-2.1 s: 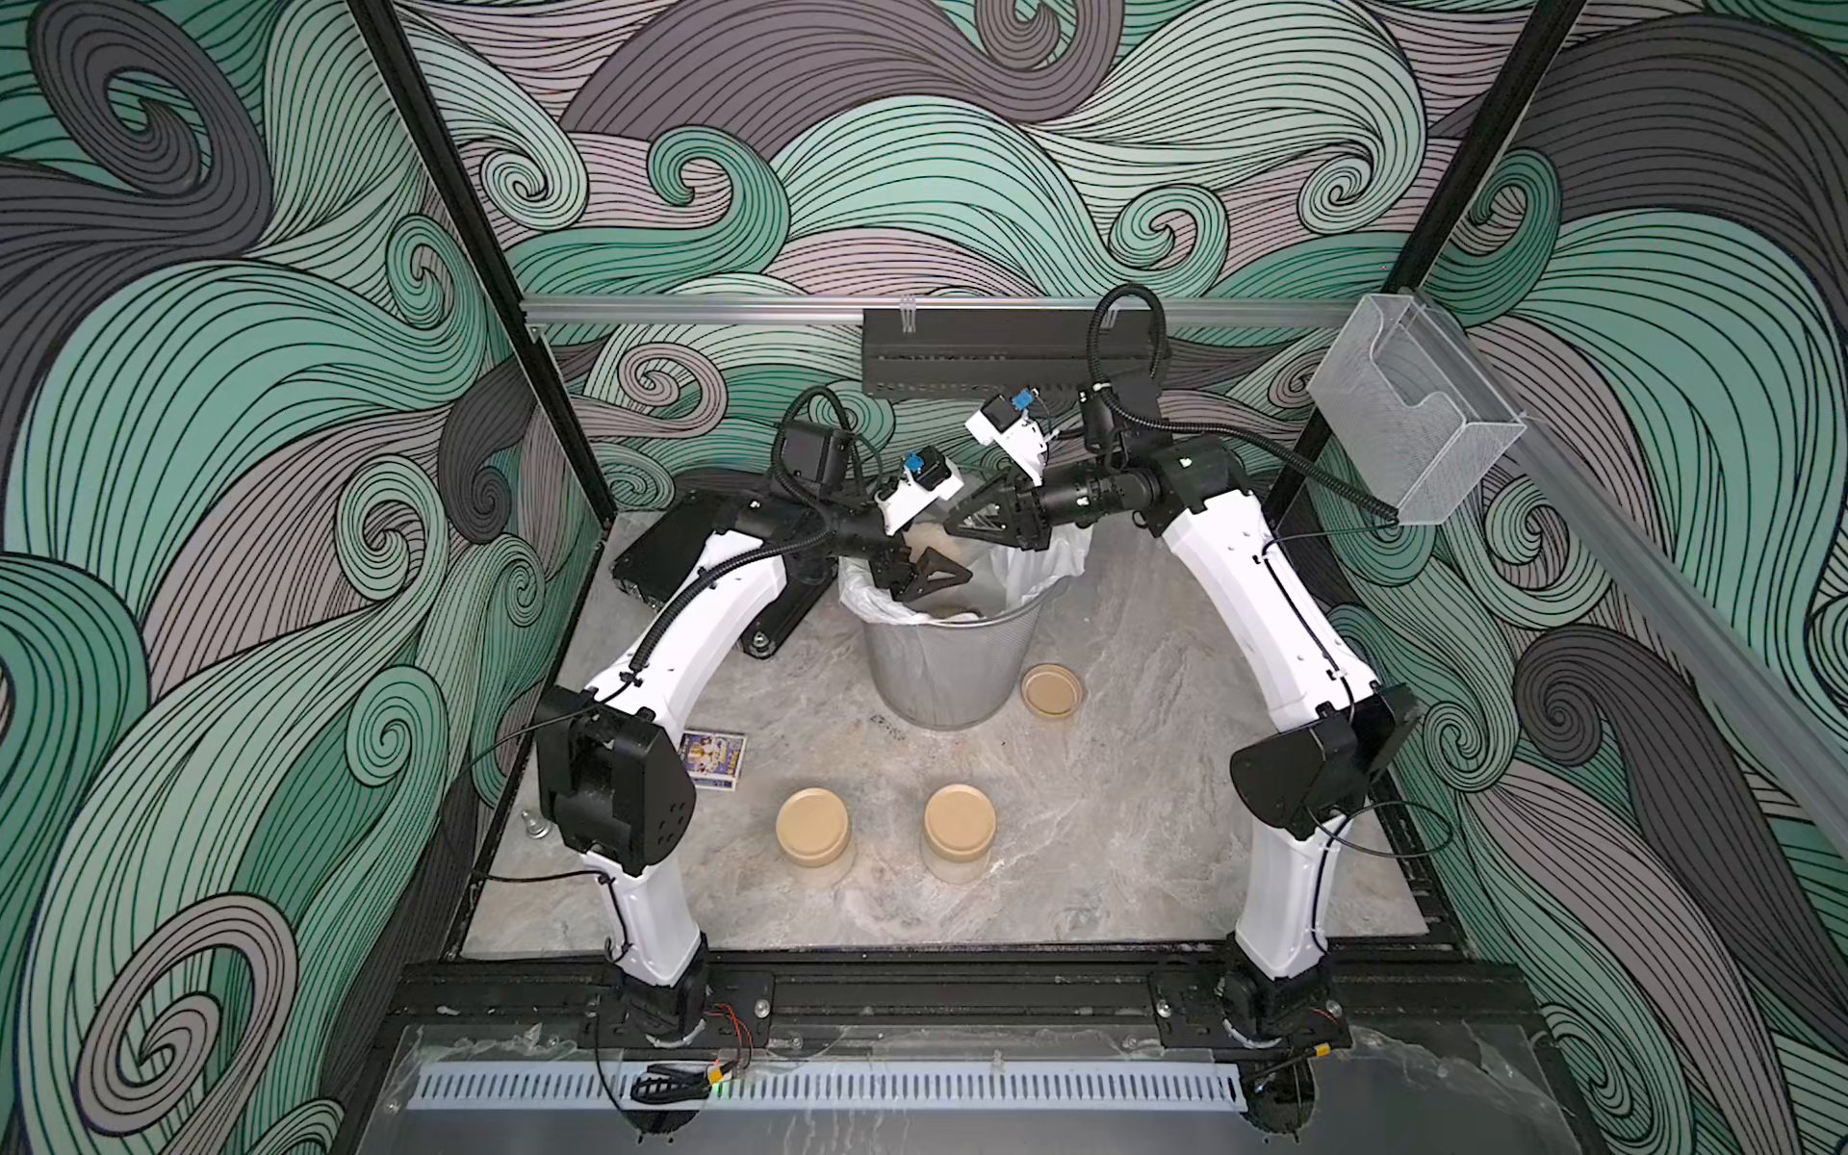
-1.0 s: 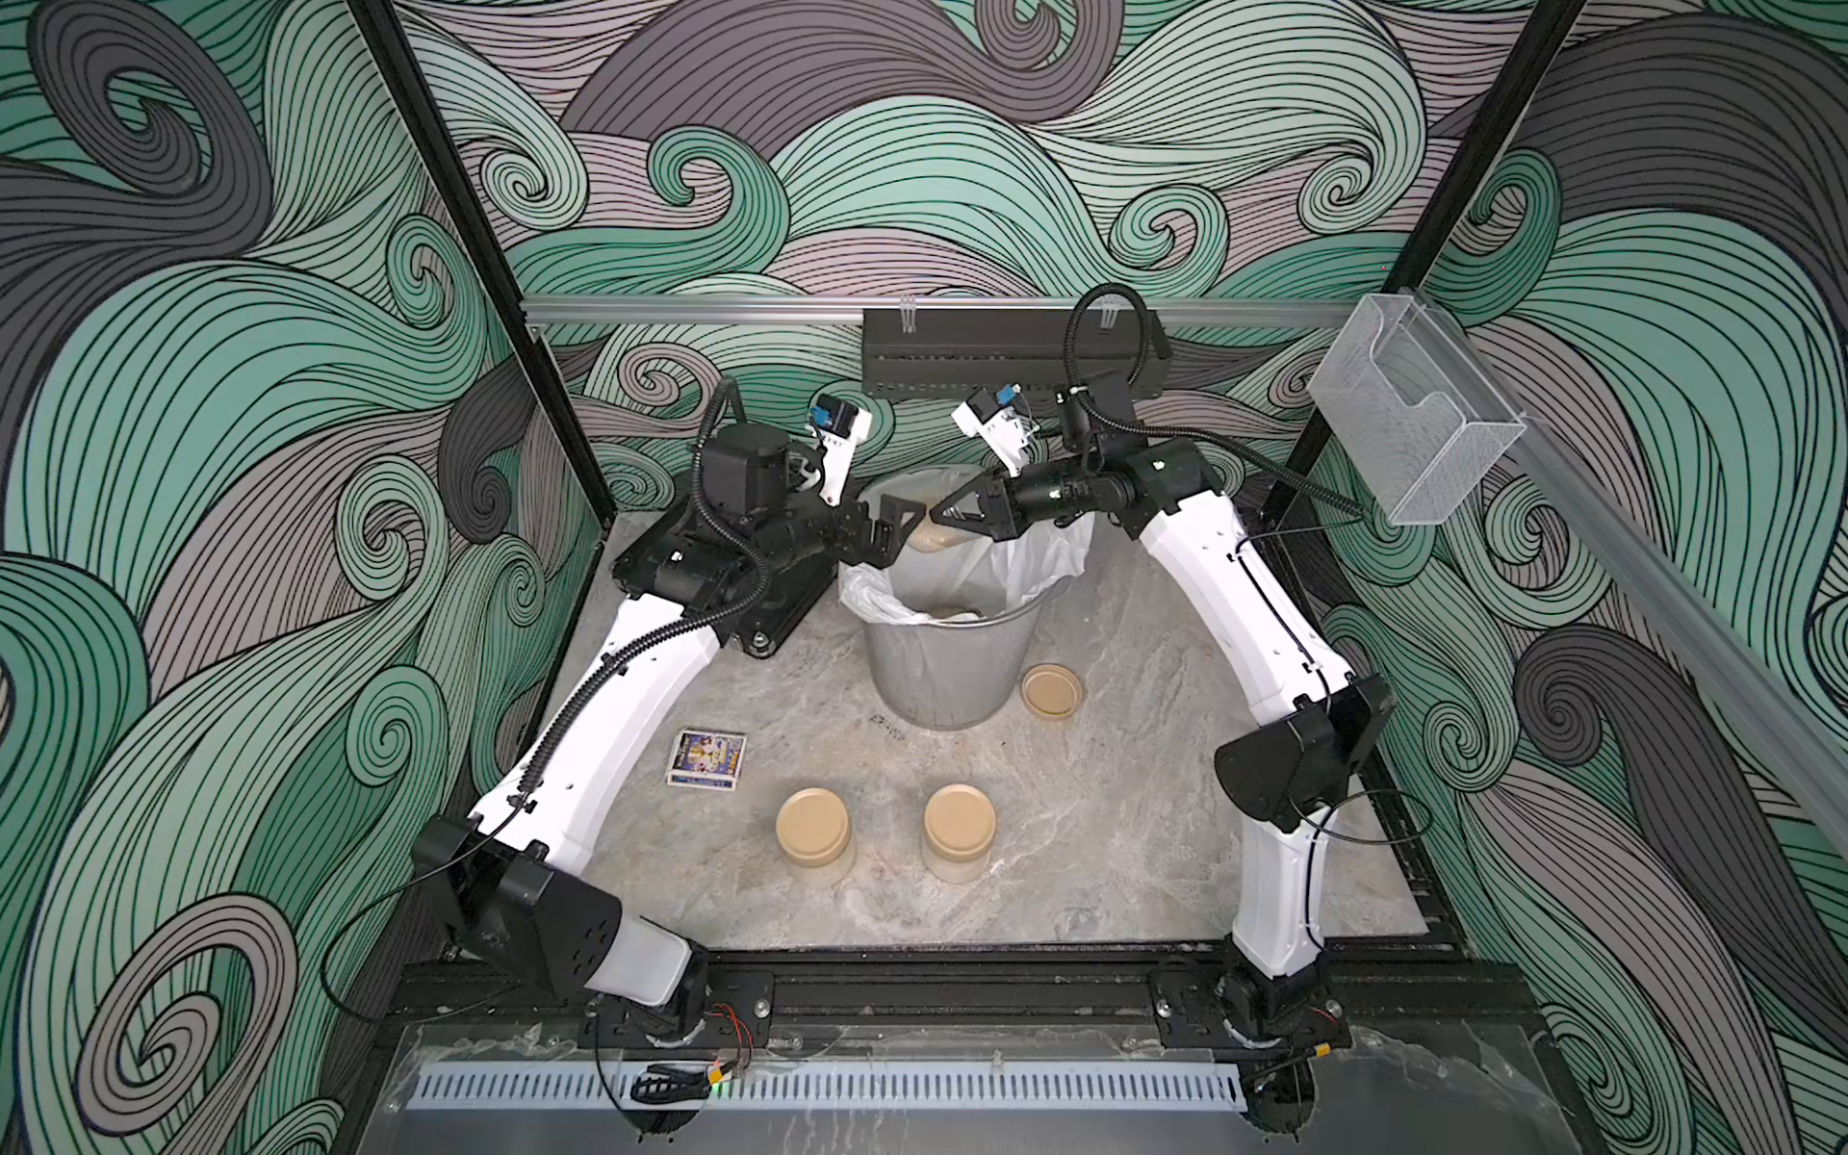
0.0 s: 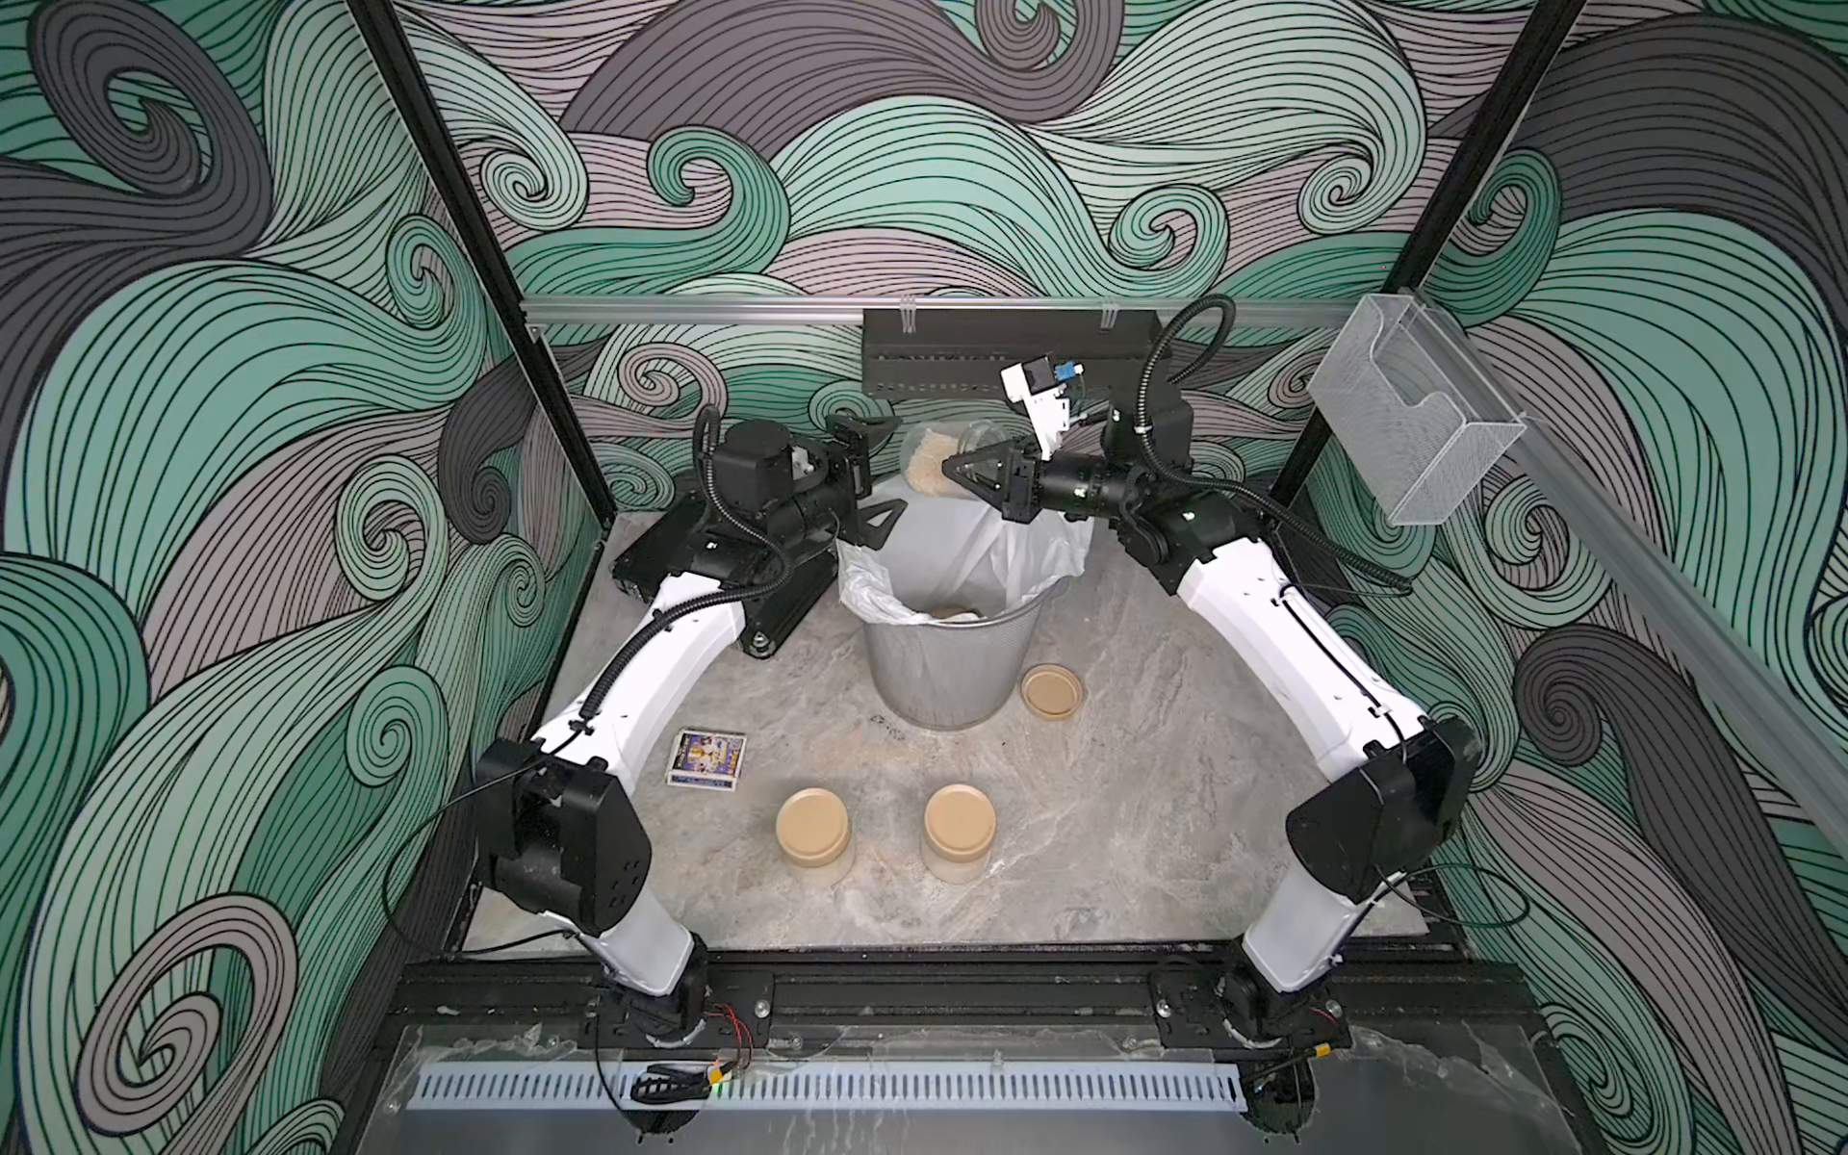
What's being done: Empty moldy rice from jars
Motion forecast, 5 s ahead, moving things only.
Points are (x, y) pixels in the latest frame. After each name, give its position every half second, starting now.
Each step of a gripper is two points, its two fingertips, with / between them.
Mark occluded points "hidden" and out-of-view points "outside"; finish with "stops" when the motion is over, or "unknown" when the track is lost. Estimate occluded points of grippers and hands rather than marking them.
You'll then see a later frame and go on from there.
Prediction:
clear open jar: (950, 459) (935, 488) (948, 484) (949, 493) (933, 505) (924, 497) (907, 500) (894, 500) stops
robot's left gripper: (904, 501)/(900, 424) (939, 514)/(928, 436) (954, 513)/(943, 446) (955, 516)/(950, 452) (915, 516)/(922, 456) (900, 496)/(918, 441) (875, 484)/(904, 436) (852, 475)/(890, 432) (840, 478)/(884, 440) (842, 470)/(891, 437) (848, 465)/(903, 437)
robot's right gripper: (947, 464)/(950, 462) (924, 495)/(927, 493) (933, 496)/(937, 494) (941, 516)/(966, 501) (1050, 580)/(1089, 562) (1112, 662)/(1164, 662) (1102, 660)/(1154, 663) (1098, 657)/(1149, 661) (1096, 662)/(1146, 667) stops

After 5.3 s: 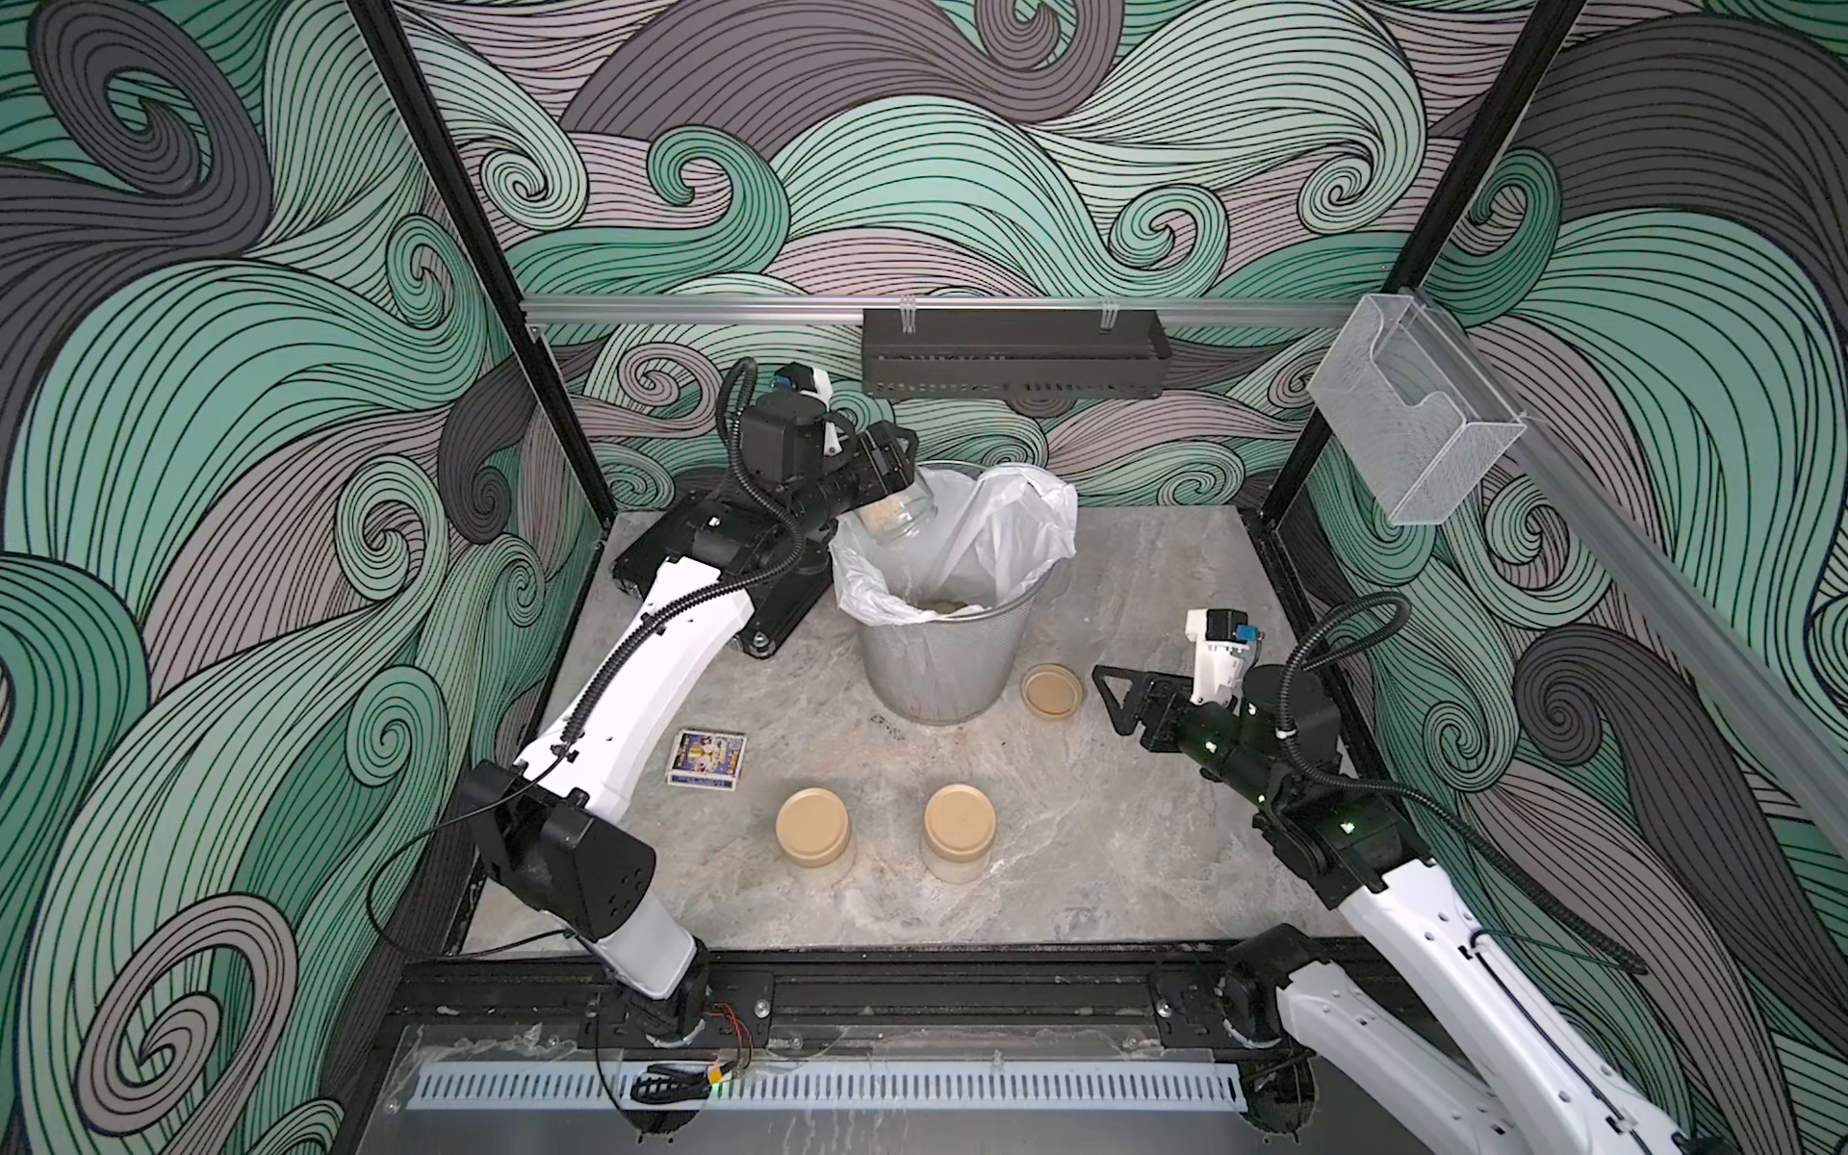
clear open jar: (895, 508) (897, 514) (898, 520) (915, 523) (930, 508) (907, 491) (929, 498) (928, 485) (926, 472) (925, 460) (924, 440)
robot's left gripper: (854, 464)/(911, 440) (859, 463)/(921, 448) (865, 460)/(934, 457) (885, 453)/(955, 469) (890, 436)/(960, 456) (869, 434)/(940, 440) (892, 439)/(963, 451) (884, 428)/(955, 442) (886, 420)/(957, 430) (897, 413)/(969, 431) (914, 406)/(985, 434)

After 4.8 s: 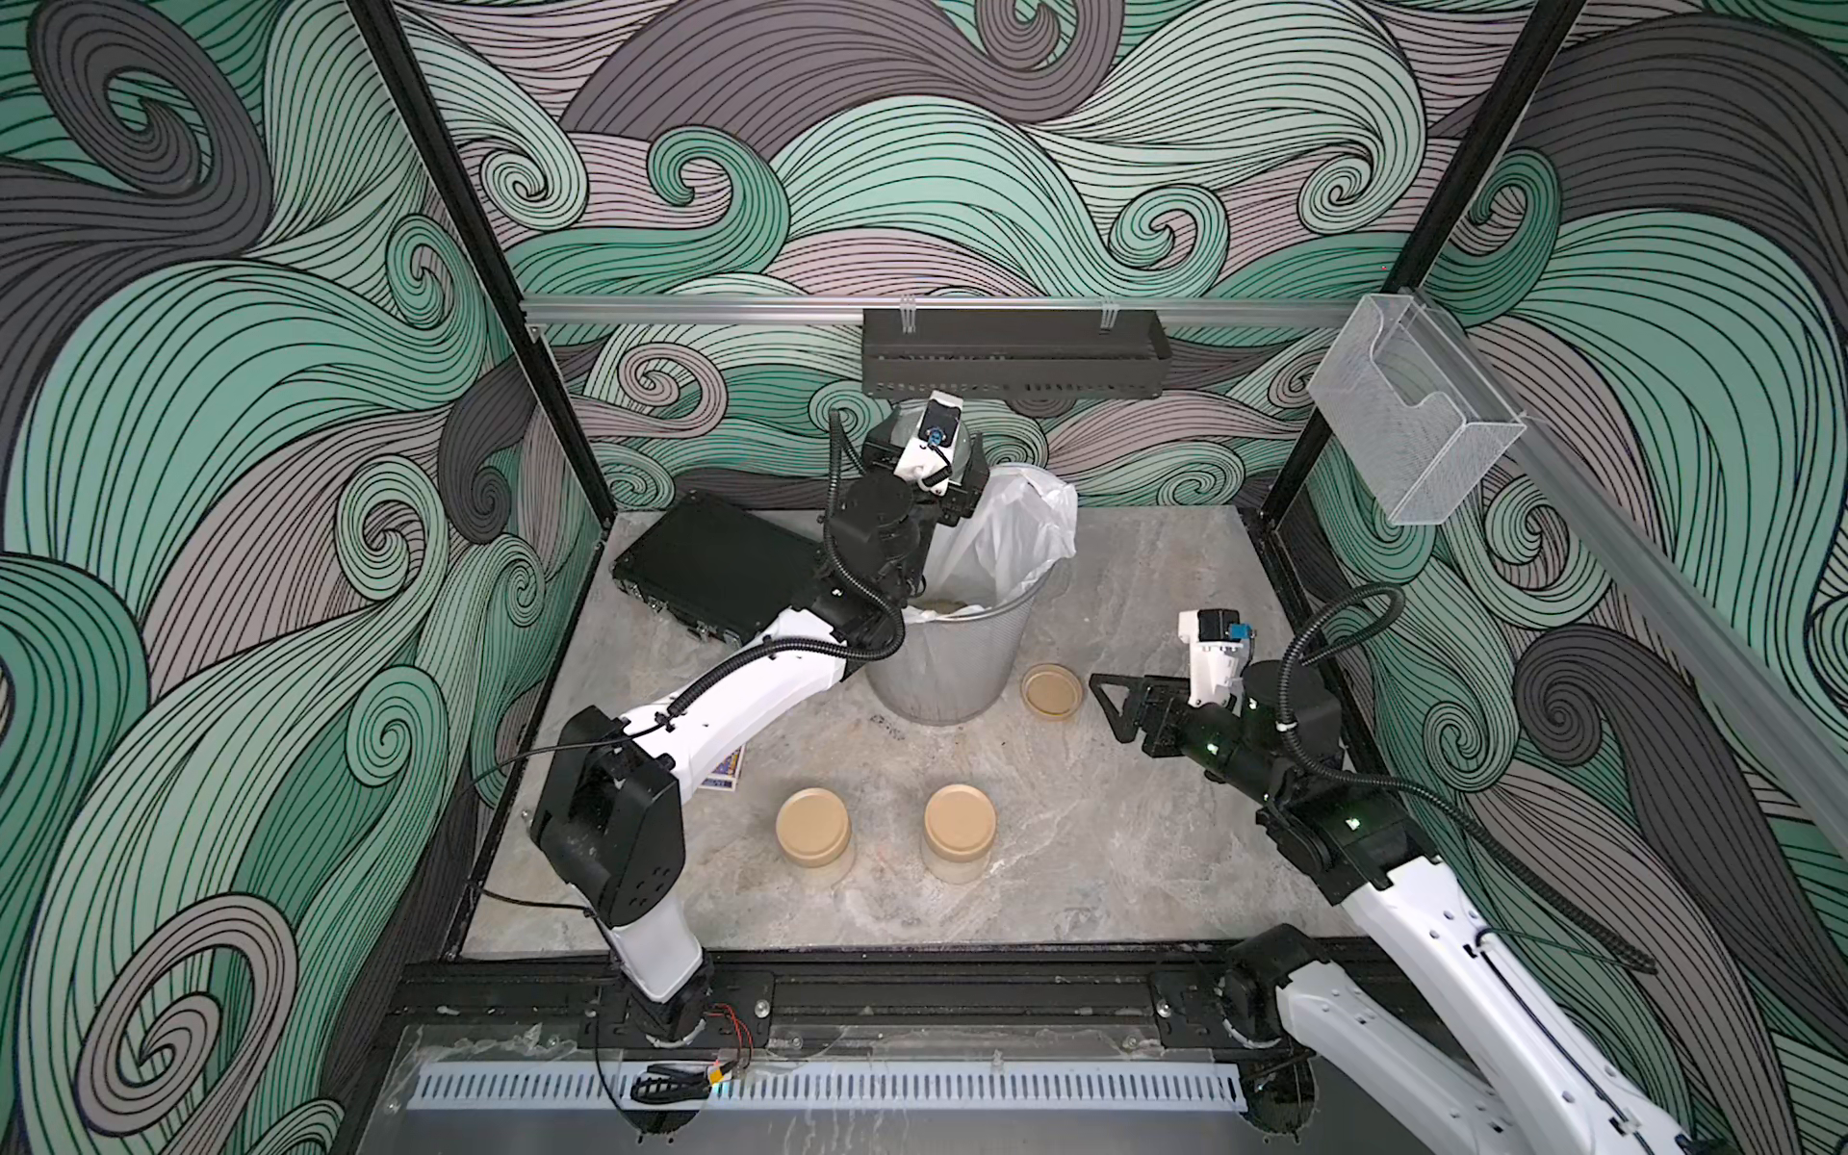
clear open jar: (924, 453) (924, 420) (910, 457) (939, 499) (962, 491) (970, 488) (977, 483) (987, 479) (987, 474) (1015, 459) (1097, 464)
robot's left gripper: (904, 411)/(975, 435) (900, 386)/(976, 403) (848, 405)/(915, 381) (893, 500)/(929, 454) (926, 483)/(943, 429) (933, 482)/(948, 429) (940, 485)/(955, 431) (955, 485)/(971, 432) (953, 485)/(968, 431) (876, 445)/(909, 395) (804, 465)/(861, 432)
robot's right gripper: (1092, 679)/(1142, 680) (1088, 679)/(1137, 680) (1083, 672)/(1126, 669) (1045, 562)/(1067, 545) (1009, 549)/(1028, 532) (989, 535)/(1006, 520) (976, 520)/(991, 507) (958, 502)/(966, 496) (955, 497)/(959, 493) (1009, 461)/(1013, 459) (1092, 471)/(1099, 470)

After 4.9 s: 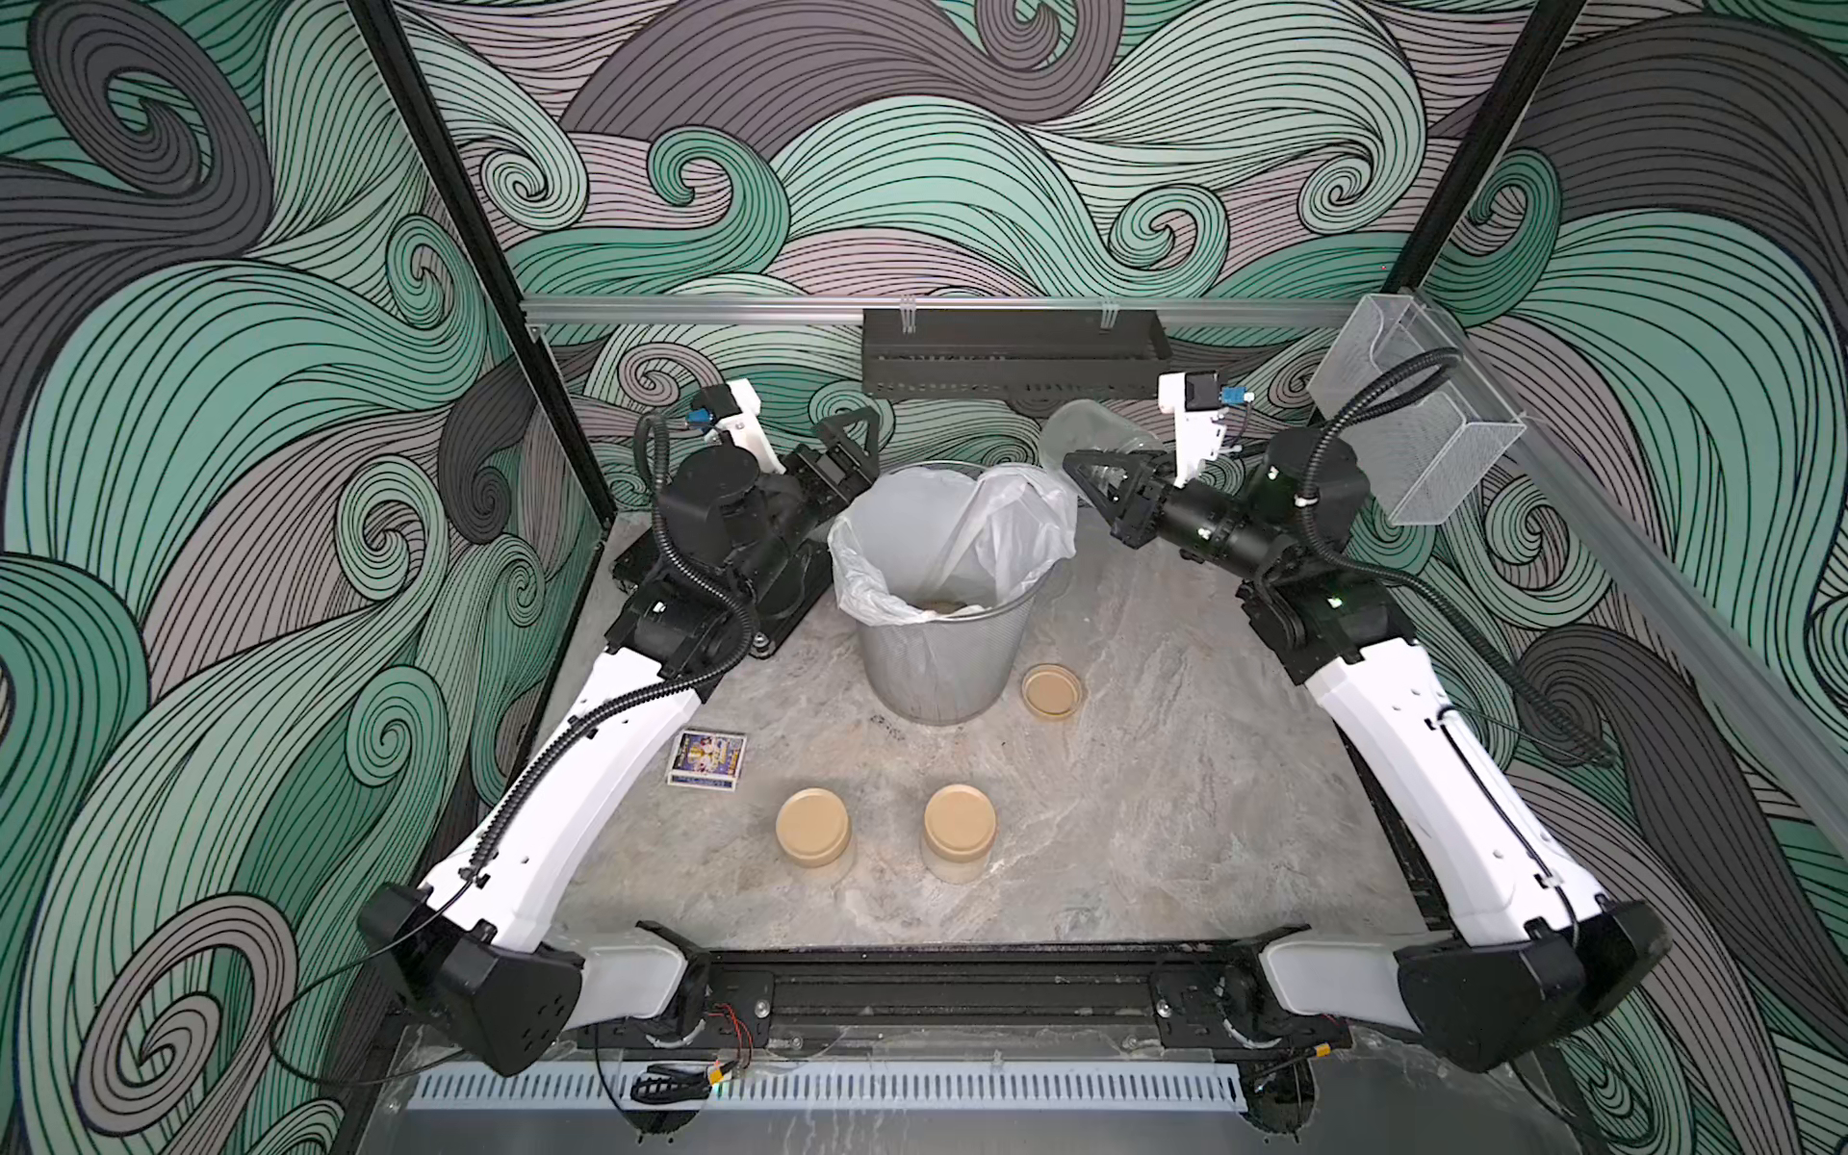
clear open jar: (1089, 445) (1129, 543) (1100, 575) (1086, 592) (1082, 602) stops
robot's left gripper: (820, 453)/(871, 415) (788, 503)/(857, 484) (774, 521)/(850, 510) (773, 534)/(849, 525) (772, 538)/(848, 529) (769, 540)/(846, 531) (769, 540)/(847, 532) (771, 548)/(848, 541) (775, 569)/(849, 557) stops
robot's right gripper: (1070, 458)/(1075, 456) (1119, 558)/(1127, 559) (1083, 581)/(1091, 584) (1067, 596)/(1074, 599) (1062, 601)/(1069, 604) (1057, 598)/(1070, 603) (1061, 582)/(1086, 593) (1102, 602)/(1138, 610) (1046, 729)/(1104, 717) (980, 802)/(1041, 764) (942, 827)/(999, 776)

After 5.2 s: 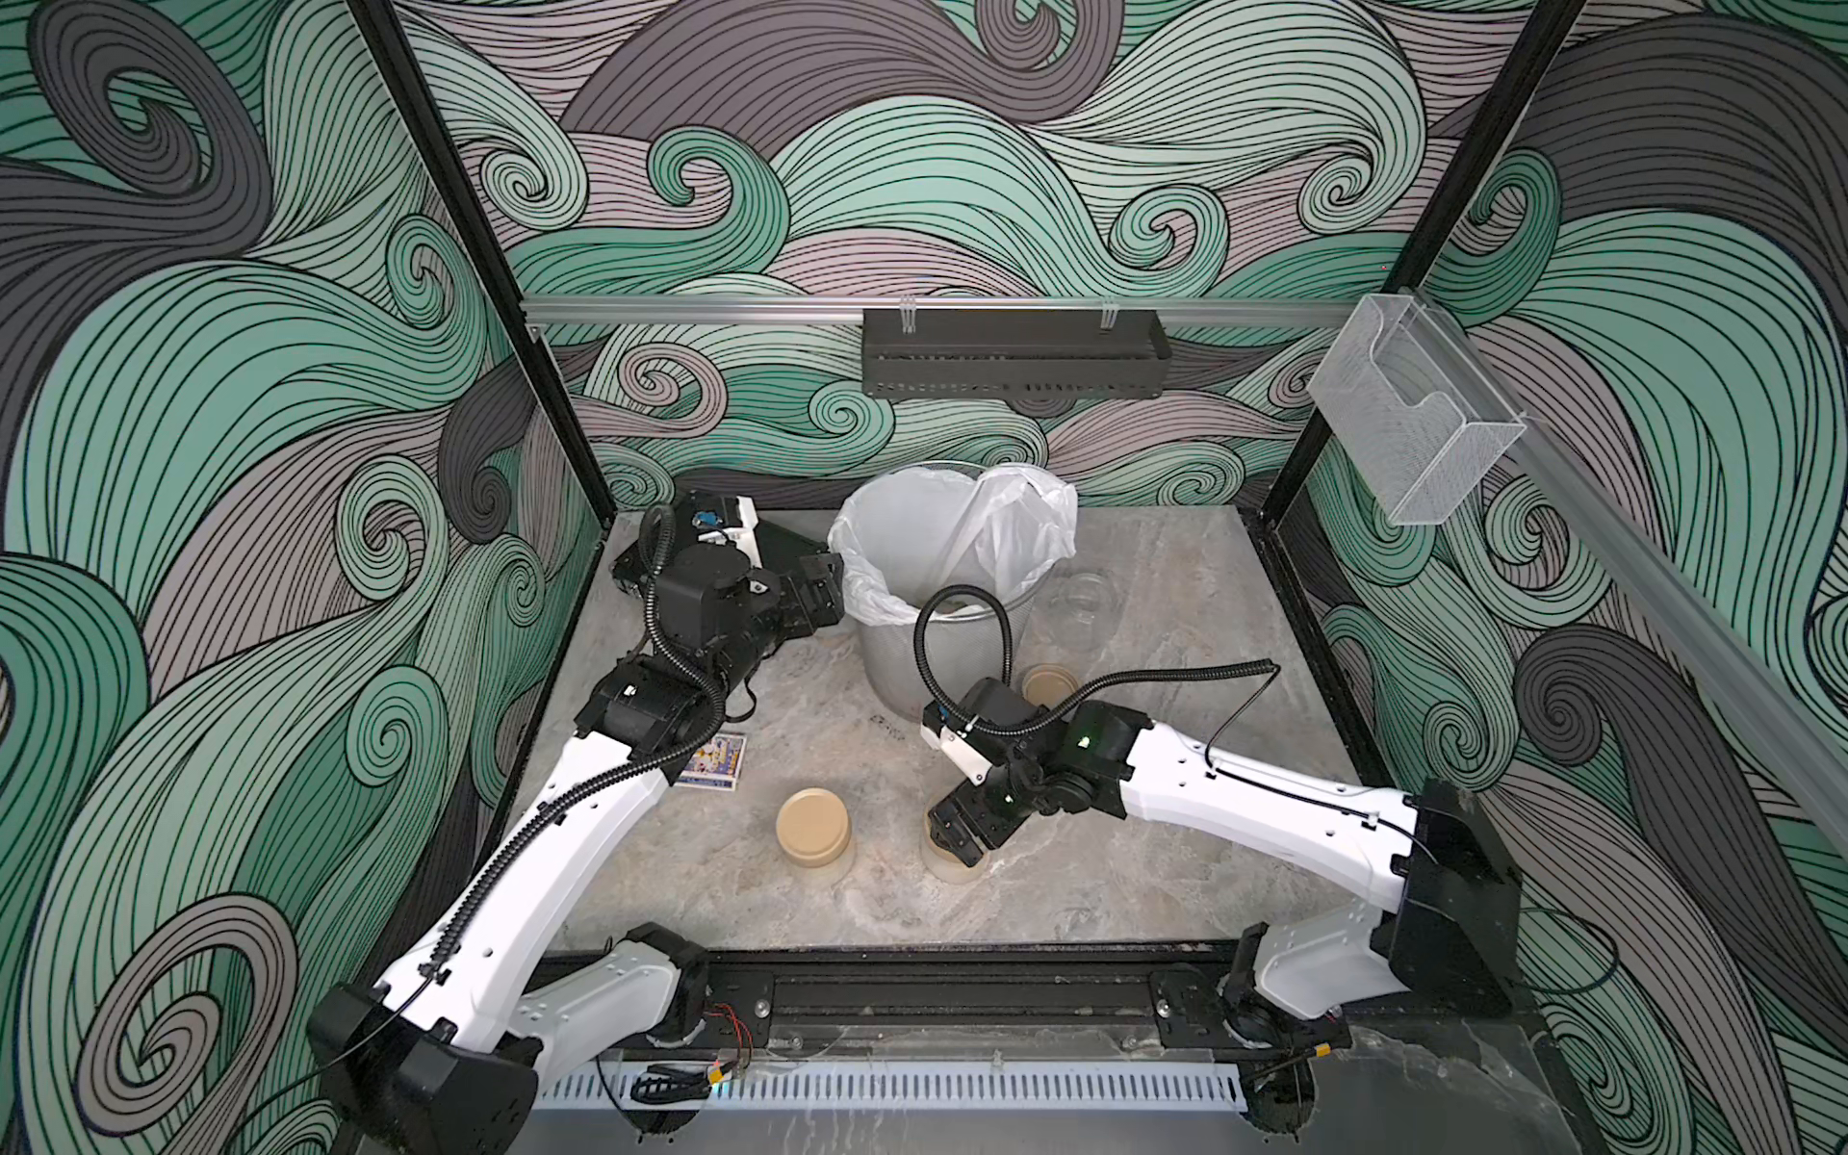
rice jar with tan lid: (959, 829) (959, 829) (964, 827) (981, 795) (1006, 753) (1003, 733) (982, 722) (973, 710) (975, 701) (972, 690) (967, 680)
robot's left gripper: (762, 576)/(835, 559) (763, 582)/(835, 565) (761, 583)/(834, 565) (761, 585)/(834, 567) (804, 601)/(873, 611) (875, 688)/(916, 743) (931, 710)/(958, 779) (962, 695)/(986, 761) (976, 706)/(995, 763) (974, 698)/(998, 754) (956, 675)/(988, 734)
robot's right gripper: (937, 837)/(993, 785) (931, 860)/(983, 802) (942, 852)/(988, 802) (957, 824)/(1006, 780) (1002, 753)/(1054, 729) (1013, 733)/(1060, 723) (987, 717)/(1023, 715) (976, 708)/(1007, 709) (975, 701)/(1006, 704) (972, 697)/(1008, 697) (991, 683)/(1029, 678)

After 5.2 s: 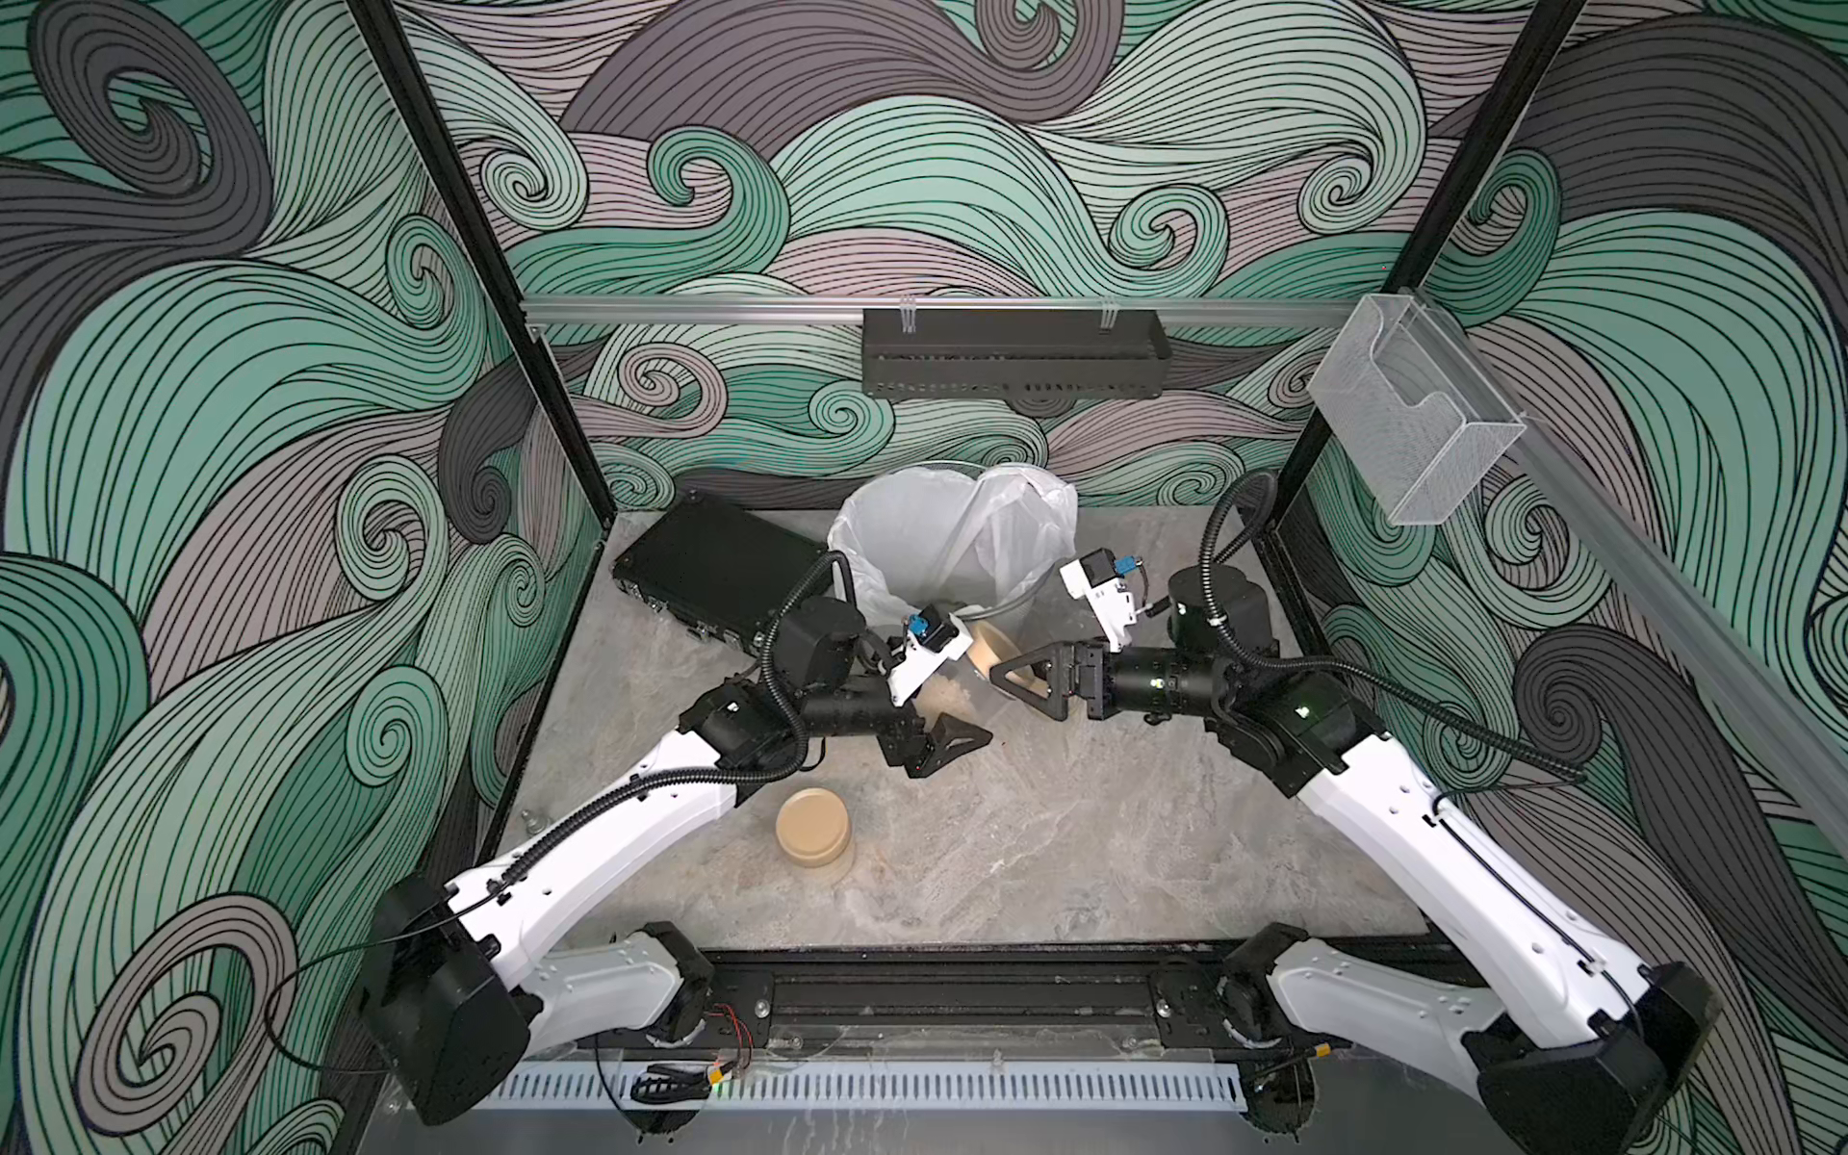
rice jar with tan lid: (964, 676) (967, 671) (967, 660) (967, 634) (970, 627) (970, 624) (962, 620) (951, 615) (941, 610) (950, 609) (959, 609)
robot's left gripper: (956, 676)/(987, 735) (961, 669)/(993, 729) (963, 669)/(995, 727) (985, 650)/(999, 702) (999, 660)/(987, 704) (993, 655)/(988, 702) (983, 644)/(988, 692) (968, 634)/(979, 683) (943, 618)/(967, 675) (949, 611)/(982, 666) (966, 615)/(998, 672)
robot's right gripper: (993, 674)/(1030, 667) (979, 649)/(1011, 646) (981, 647)/(1007, 644) (985, 621)/(993, 591) (988, 618)/(976, 578) (992, 617)/(978, 574) (1000, 616)/(992, 577) (1013, 612)/(1016, 581) (1039, 597)/(1052, 568) (1009, 593)/(1034, 559) (973, 602)/(1006, 573)

